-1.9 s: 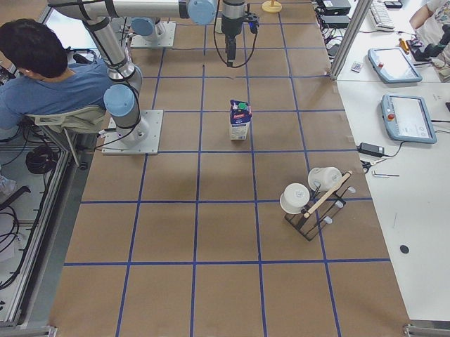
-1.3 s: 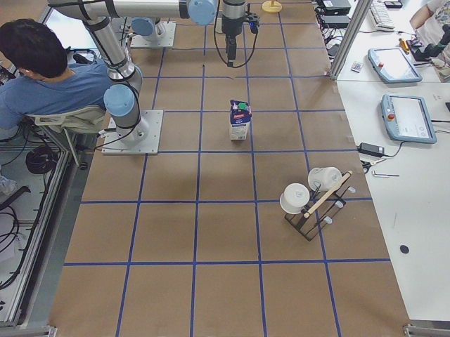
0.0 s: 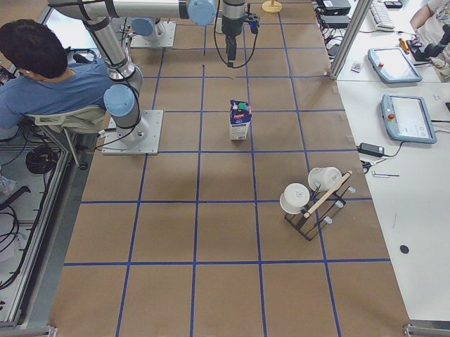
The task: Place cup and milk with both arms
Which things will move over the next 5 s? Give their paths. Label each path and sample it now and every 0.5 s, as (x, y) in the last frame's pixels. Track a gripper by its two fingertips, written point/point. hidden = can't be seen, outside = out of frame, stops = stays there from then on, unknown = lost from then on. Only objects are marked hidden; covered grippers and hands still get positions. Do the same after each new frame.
robot's left gripper: outside outside outside outside outside outside/(226, 6) (223, 13)/(223, 22) (220, 18)/(220, 24) (222, 20)/(222, 21) (231, 23)/(231, 23) (231, 38)/(231, 39)
robot's right gripper: (229, 55)/(230, 67) (229, 55)/(230, 67) (229, 55)/(231, 67) (230, 55)/(231, 68) (230, 56)/(232, 68) (230, 56)/(231, 68) (230, 56)/(232, 68) (231, 56)/(232, 68) (233, 58)/(234, 70) (244, 69)/(244, 82) (241, 79)/(240, 92)

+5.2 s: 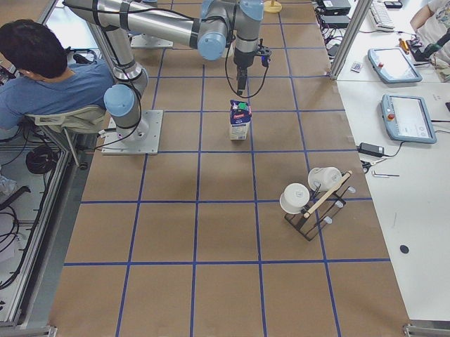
blue and white milk carton: (240, 121) (240, 121) (240, 121) (240, 121) (240, 121) (240, 121) (240, 121) (241, 121) (242, 119) (244, 107) (243, 91)
robot's left gripper: (227, 46)/(228, 46) (220, 64)/(221, 65) (223, 69)/(225, 71) (235, 52)/(243, 59) (246, 18)/(251, 26) outside outside stops
robot's right gripper: (239, 81)/(239, 95) (237, 86)/(237, 100) (245, 89)/(247, 102) (243, 93)/(245, 107) (242, 98)/(244, 112) (241, 103)/(245, 117) (242, 105)/(245, 117) (243, 107)/(245, 115) (245, 105)/(246, 112) (248, 92)/(249, 99) (247, 72)/(246, 78)

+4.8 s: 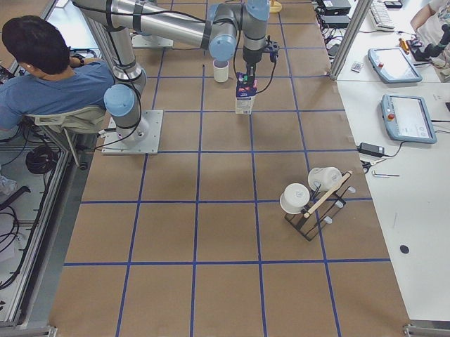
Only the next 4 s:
blue and white milk carton: (245, 95) (240, 87) (235, 80) (230, 74) stops
robot's right gripper: (249, 80)/(249, 86) (242, 67)/(242, 72) (236, 60)/(236, 65) (233, 59)/(233, 64) (232, 58)/(233, 64) (237, 50)/(238, 63) (248, 47)/(247, 60) (245, 47)/(244, 61) (240, 47)/(240, 61)

